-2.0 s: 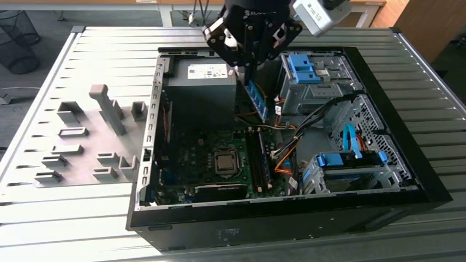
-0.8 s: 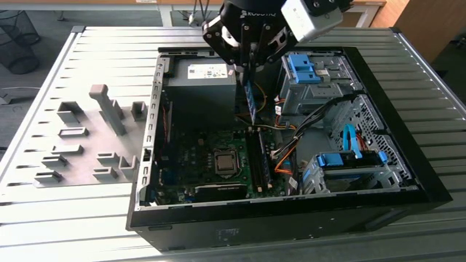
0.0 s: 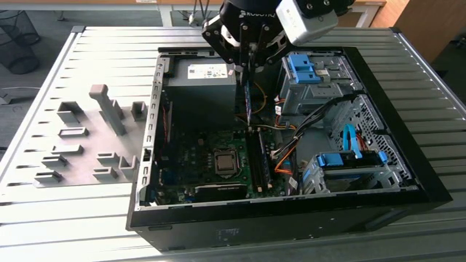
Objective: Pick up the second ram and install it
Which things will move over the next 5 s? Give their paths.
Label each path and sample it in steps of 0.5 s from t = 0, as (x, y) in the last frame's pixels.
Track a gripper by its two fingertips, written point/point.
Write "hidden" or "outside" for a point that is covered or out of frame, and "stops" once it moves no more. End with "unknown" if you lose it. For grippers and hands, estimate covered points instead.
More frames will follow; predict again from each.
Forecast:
blue RAM stick: (247, 92) (247, 92) (247, 92) (246, 93) (247, 96) (248, 98) (248, 98) (248, 98) (250, 100) (250, 102) (250, 104)
gripper: (247, 84)/(245, 84) (247, 84)/(245, 84) (247, 85)/(245, 84) (247, 85)/(245, 85) (247, 87)/(245, 87) (248, 89)/(245, 89) (248, 89)/(245, 89) (248, 89)/(245, 89) (248, 90)/(246, 90) (249, 94)/(247, 94) (249, 97)/(247, 98)

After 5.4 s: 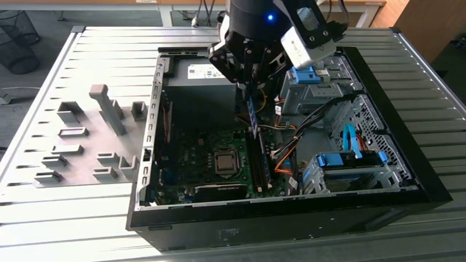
blue RAM stick: (250, 106) (250, 107) (250, 108) (250, 108) (250, 108) (251, 110) (251, 114) (252, 116) (253, 119) (253, 122) (254, 124)
gripper: (249, 99)/(247, 99) (249, 100)/(247, 100) (249, 100)/(247, 100) (249, 100)/(247, 100) (249, 100)/(247, 100) (249, 101)/(247, 101) (248, 104)/(246, 104) (249, 108)/(246, 109) (251, 112)/(249, 112) stops

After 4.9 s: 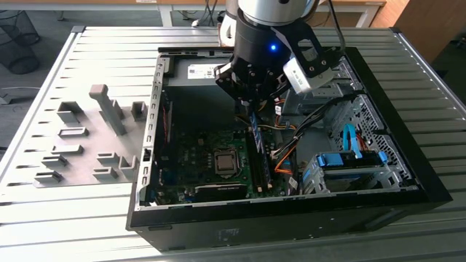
blue RAM stick: (254, 124) (254, 124) (254, 124) (254, 125) (255, 127) (255, 131) (254, 135) (253, 138) (253, 140) stops
gripper: (252, 114)/(249, 114) (252, 114)/(249, 114) (252, 114)/(249, 114) (251, 115)/(249, 115) (252, 117)/(250, 117) (252, 120)/(250, 121) (252, 124)/(250, 124) (251, 127)/(249, 127) stops

